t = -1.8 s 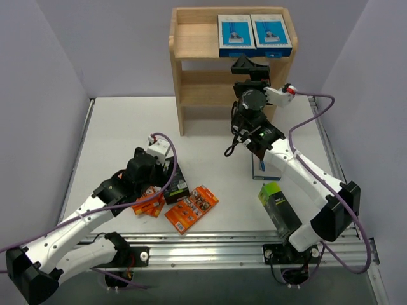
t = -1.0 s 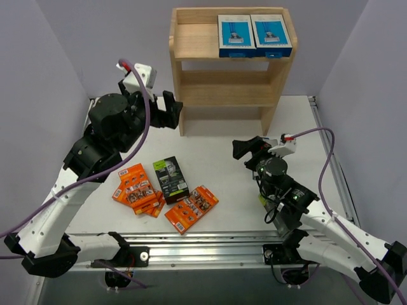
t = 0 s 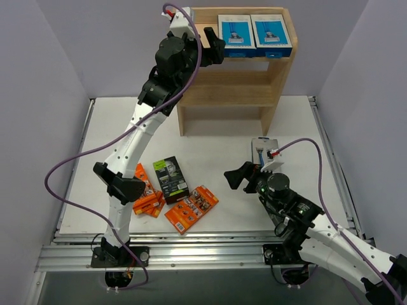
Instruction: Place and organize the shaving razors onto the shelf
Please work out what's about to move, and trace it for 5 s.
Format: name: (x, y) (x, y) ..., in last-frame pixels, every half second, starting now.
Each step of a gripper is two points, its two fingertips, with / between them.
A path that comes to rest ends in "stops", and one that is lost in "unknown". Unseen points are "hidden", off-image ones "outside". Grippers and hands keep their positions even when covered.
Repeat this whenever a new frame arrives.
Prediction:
robot's left gripper: (200, 43)/(224, 42) (207, 47)/(228, 44) (215, 44)/(235, 41) (219, 42)/(238, 38) (218, 42)/(236, 37) (215, 43)/(234, 38) (182, 45)/(202, 40) (141, 97)/(163, 100) (144, 151)/(144, 151) (136, 149)/(150, 152) (134, 148)/(151, 151)
robot's right gripper: (225, 173)/(244, 174) (224, 176)/(243, 177) (226, 174)/(245, 177) (227, 175)/(246, 178) (228, 175)/(247, 178) (229, 176)/(247, 179) (231, 179)/(250, 181) (241, 170)/(262, 174) (271, 150)/(277, 153) (278, 154)/(280, 155) (285, 159)/(290, 162)

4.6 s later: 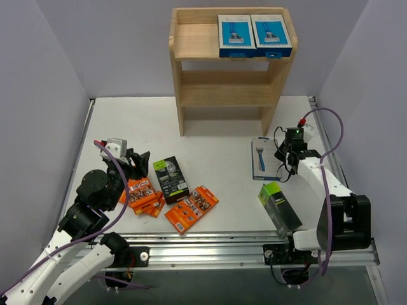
blue and grey razor box: (266, 159) (265, 159) (242, 157) (232, 155) (232, 155) (232, 155) (232, 155) (215, 160) (211, 161) stops
robot's left gripper: (133, 148)/(149, 151) (135, 148)/(152, 151) (137, 150)/(154, 153) (139, 150)/(155, 153) (140, 151)/(158, 154) (142, 152)/(160, 155) stops
robot's right gripper: (280, 154)/(281, 155) (281, 161)/(287, 165) (256, 162)/(264, 166) (253, 151)/(261, 153) (256, 148)/(266, 152) (253, 145)/(263, 149) (248, 142)/(257, 146) (226, 156)/(234, 158) (239, 154)/(246, 158) (237, 151)/(242, 154) (234, 152)/(239, 155)

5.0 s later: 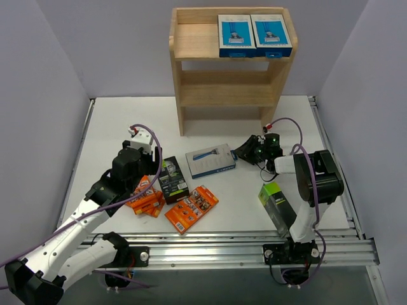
blue and grey razor box: (211, 161) (211, 161) (209, 161) (206, 156) (220, 153) (225, 158) (226, 162) (225, 160) (220, 164) (213, 176) (206, 187)
robot's left gripper: (142, 153)/(161, 157) (142, 153)/(161, 157) (142, 152)/(160, 156) (141, 152)/(160, 156) (140, 151)/(163, 157) (145, 153)/(166, 159) (146, 153)/(167, 160) (147, 154)/(168, 161) (171, 155)/(185, 173) (186, 157)/(196, 178) (201, 170)/(203, 185)
robot's right gripper: (234, 152)/(239, 156) (233, 154)/(237, 157) (234, 155)/(235, 156) (230, 144)/(231, 144) (224, 137)/(226, 137) (220, 152)/(222, 152) (225, 152)/(226, 151) (230, 148)/(232, 147) (216, 148)/(217, 146) (207, 168)/(208, 167) (209, 174)/(210, 172)

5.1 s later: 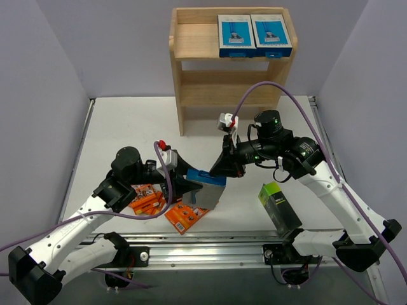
blue and grey razor box: (205, 189) (198, 191) (183, 168) (177, 151) (165, 140) (165, 143) (165, 144) (165, 144) (170, 146) (185, 146) (199, 139)
robot's left gripper: (202, 173)/(202, 185) (197, 177)/(198, 187) (181, 160)/(187, 169) (183, 146)/(190, 153) (174, 138)/(181, 143) (175, 142)/(182, 147) (181, 148)/(186, 152) (182, 149)/(186, 153) (185, 151)/(189, 156) (185, 154)/(190, 162) (173, 153)/(183, 163)
robot's right gripper: (209, 174)/(209, 172) (207, 176)/(209, 167) (210, 161)/(220, 153) (197, 154)/(210, 156) (190, 150)/(202, 155) (180, 146)/(193, 152) (179, 142)/(190, 146) (181, 143)/(187, 147) (186, 146)/(192, 150) (200, 141)/(205, 145) (214, 137)/(219, 142)

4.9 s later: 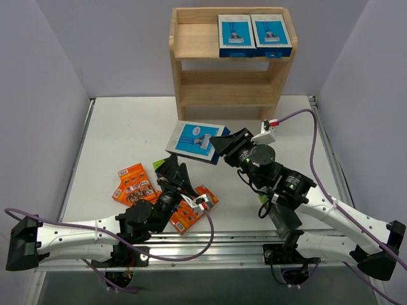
blue and grey razor box: (198, 142) (204, 118) (205, 90) (207, 67) (211, 53) (204, 51) (200, 48) (197, 46) stops
robot's left gripper: (176, 153)/(185, 163) (157, 151)/(169, 158) (144, 147)/(144, 147) (138, 146)/(153, 150) (143, 150)/(144, 150) (138, 150)/(148, 154) (138, 151)/(149, 156) (139, 152)/(150, 156) (142, 152)/(152, 157) (143, 152)/(156, 158) (142, 151)/(159, 158)
robot's right gripper: (212, 138)/(217, 142) (223, 120)/(228, 125) (219, 89)/(225, 94) (220, 68)/(226, 75) (222, 55)/(228, 63) (209, 57)/(214, 65) (205, 53)/(210, 60) (197, 51)/(203, 60) (184, 51)/(194, 64) (190, 52)/(203, 69) (220, 68)/(233, 85)

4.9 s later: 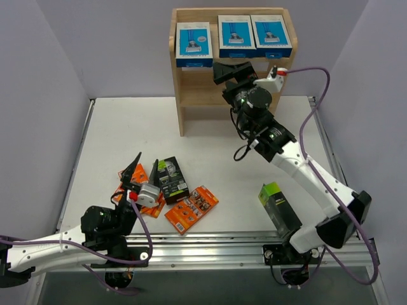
robot's left gripper: (142, 151)/(158, 158) (135, 116)/(164, 122) (162, 89)/(178, 84) (185, 89)/(194, 79) (189, 78)/(196, 67) (188, 71)/(194, 61) (189, 71)/(195, 62) (192, 68)/(195, 63) (192, 64)/(194, 61) (194, 61)/(194, 61) (196, 57)/(196, 57)
robot's right gripper: (215, 63)/(228, 81) (249, 105)/(264, 118) (255, 148)/(266, 155) (258, 156)/(268, 162) (259, 164)/(266, 168) (260, 170)/(265, 173) (261, 173)/(265, 176) (261, 172)/(265, 175) (262, 172)/(266, 175) (265, 173)/(269, 176) (267, 173)/(270, 176)

